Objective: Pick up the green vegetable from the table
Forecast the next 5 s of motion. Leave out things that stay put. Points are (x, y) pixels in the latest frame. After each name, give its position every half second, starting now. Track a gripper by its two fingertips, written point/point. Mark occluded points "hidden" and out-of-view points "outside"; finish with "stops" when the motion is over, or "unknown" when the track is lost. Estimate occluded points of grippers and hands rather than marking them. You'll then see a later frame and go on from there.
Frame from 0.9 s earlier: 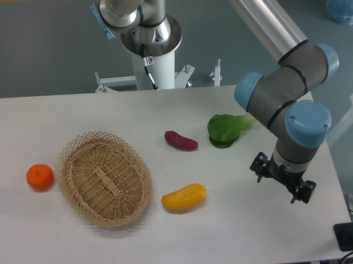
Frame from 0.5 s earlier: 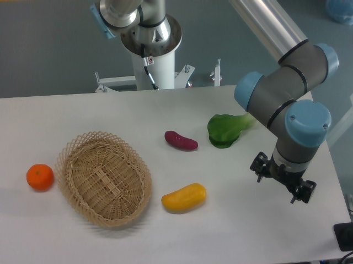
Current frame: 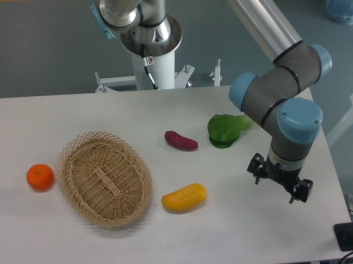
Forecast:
green leafy bok choy: (230, 129) (230, 129) (230, 129) (230, 129) (230, 129) (230, 129) (230, 129) (230, 129) (234, 130) (242, 138) (249, 159)
gripper: (290, 199)/(259, 181) (268, 186)/(238, 170) (248, 159)/(226, 139) (254, 143)/(240, 120) (252, 134)/(240, 111) (249, 133)/(237, 111) (247, 131)/(236, 113) (245, 131)/(235, 117) (246, 128)/(241, 121) (256, 134)/(250, 127) (263, 148)/(256, 142)

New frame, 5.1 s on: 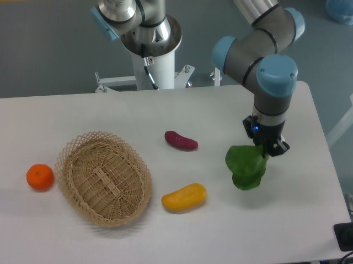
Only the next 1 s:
green leafy bok choy: (250, 164) (252, 191) (258, 205)
gripper: (265, 155)/(258, 149) (267, 181)/(259, 175) (272, 194)/(263, 187)

